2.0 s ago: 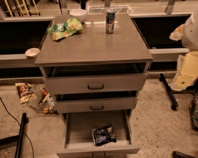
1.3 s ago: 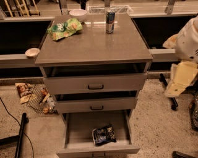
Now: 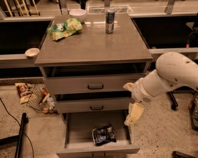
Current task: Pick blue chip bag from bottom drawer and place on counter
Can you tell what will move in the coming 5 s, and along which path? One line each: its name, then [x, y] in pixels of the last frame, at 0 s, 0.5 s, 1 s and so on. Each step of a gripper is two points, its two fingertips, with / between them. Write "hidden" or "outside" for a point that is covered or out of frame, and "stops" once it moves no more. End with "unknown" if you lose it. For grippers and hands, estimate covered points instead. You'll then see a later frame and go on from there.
robot gripper with yellow fingers: [123, 87]/[126, 124] [123, 88]/[125, 125] [120, 97]/[123, 131] [117, 106]/[119, 137] [112, 112]/[114, 141] [112, 115]/[114, 143] [113, 117]/[114, 143] [110, 118]/[110, 143] [107, 117]/[106, 141] [104, 119]/[103, 141] [101, 122]/[100, 142]

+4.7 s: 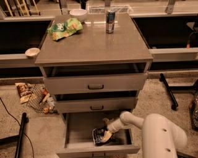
blue chip bag: [104, 135] [104, 135] [104, 135] [106, 130] [107, 125] [113, 127] [114, 125] [112, 122] [110, 116] [111, 114] [114, 102]
robot gripper with yellow fingers: [103, 119]/[102, 142] [100, 124]/[99, 143] [98, 127]/[97, 141] [100, 126]/[99, 136] [102, 123]/[100, 131] [109, 124]/[107, 132] [111, 123]/[109, 132] [108, 120]/[107, 130] [105, 116]/[106, 127] [105, 114]/[107, 125] [108, 104]/[110, 115]

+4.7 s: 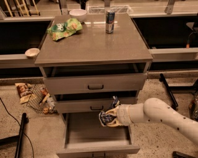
blue chip bag: [111, 113] [116, 96] [122, 80] [125, 65] [125, 56] [121, 46] [113, 35] [98, 33] [90, 31] [87, 30] [86, 36]
robot gripper with yellow fingers: [105, 113]/[107, 124] [109, 99]/[112, 111] [113, 85]/[117, 97] [115, 73]/[121, 85] [115, 64]/[121, 75] [113, 53]/[120, 64] [106, 41]/[114, 52] [93, 39]/[100, 50] [85, 37]/[93, 47] [83, 36]/[90, 46] [77, 33]/[93, 50]

